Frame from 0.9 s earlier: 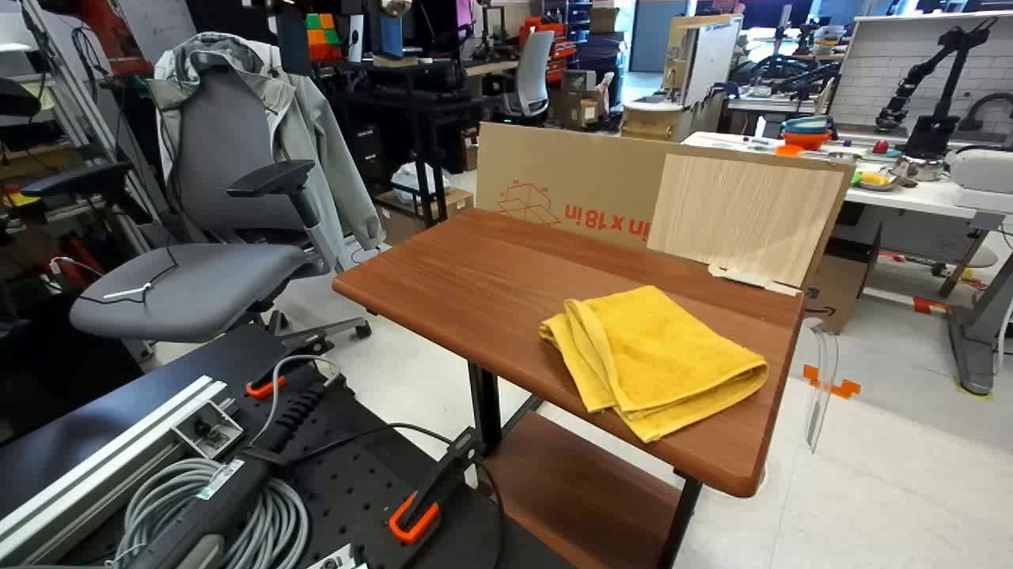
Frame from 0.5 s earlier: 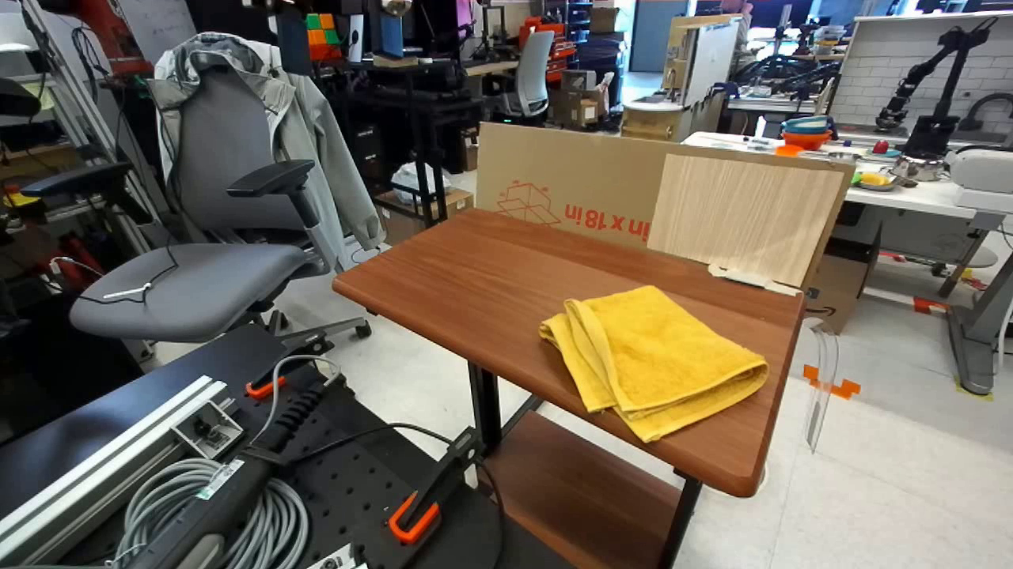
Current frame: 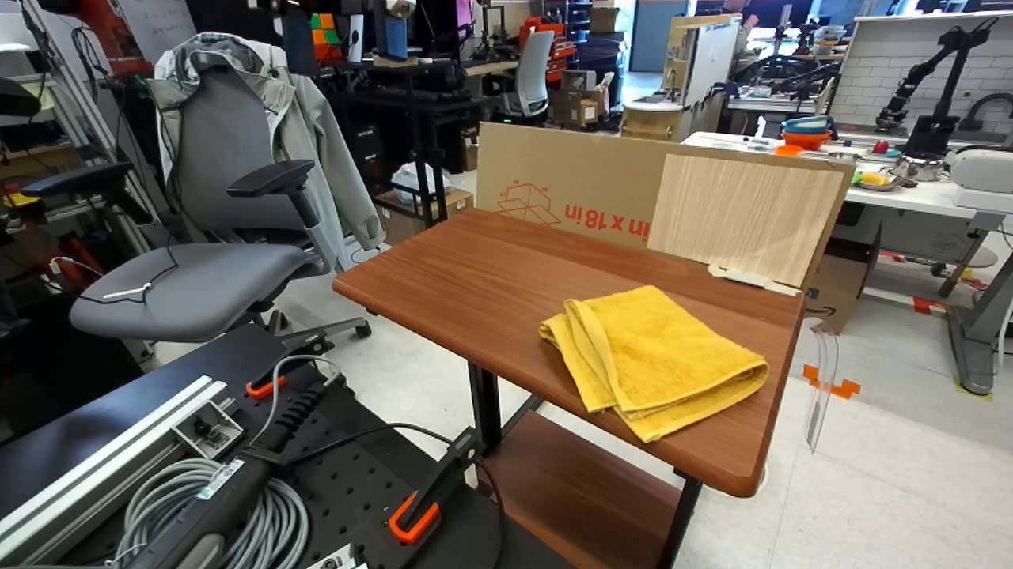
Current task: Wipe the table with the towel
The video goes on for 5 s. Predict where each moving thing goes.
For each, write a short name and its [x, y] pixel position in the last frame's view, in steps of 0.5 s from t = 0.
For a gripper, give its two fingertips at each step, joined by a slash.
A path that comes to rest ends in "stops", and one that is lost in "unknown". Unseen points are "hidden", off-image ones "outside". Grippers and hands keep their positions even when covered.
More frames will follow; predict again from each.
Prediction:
yellow towel: [652, 360] [652, 360] [652, 360] [652, 360] [655, 362] [666, 366] [672, 343] [679, 317] [666, 299] [600, 299] [535, 300]
gripper: [397, 60]/[314, 75] [562, 195]/[489, 172] [669, 292]/[603, 244] [651, 275]/[601, 229] [642, 353]/[612, 303] [641, 405]/[615, 352] [710, 365]/[689, 317] [716, 351]/[704, 308] [626, 317]/[610, 280] [513, 313]/[488, 278] [485, 330]/[449, 299]

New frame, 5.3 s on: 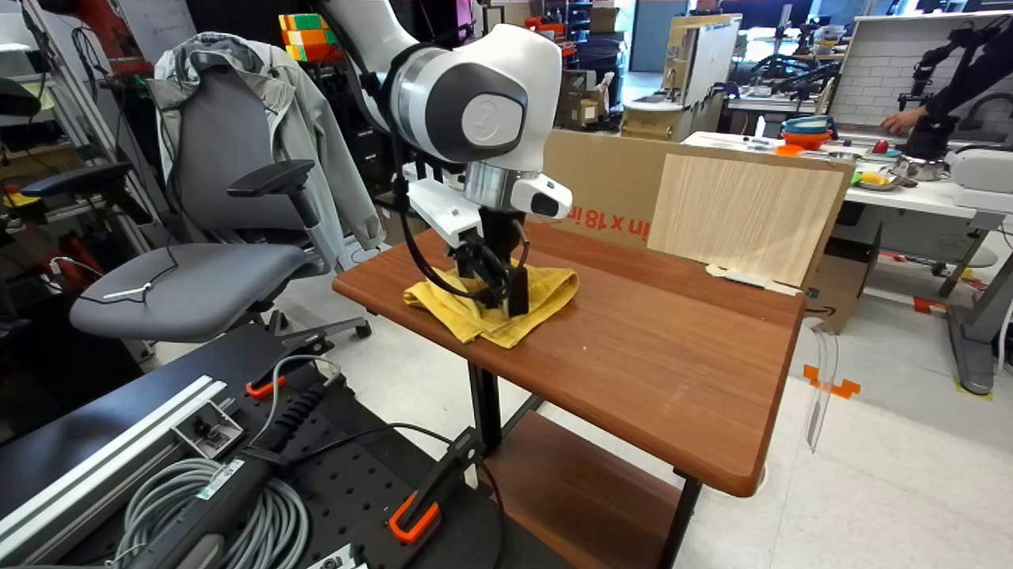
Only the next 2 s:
yellow towel: [491, 300] [474, 279] [470, 259] [528, 256] [623, 284]
gripper: [492, 329]/[463, 297] [467, 305]/[450, 274] [455, 266]/[446, 238] [529, 256]/[519, 226] [628, 305]/[619, 268]

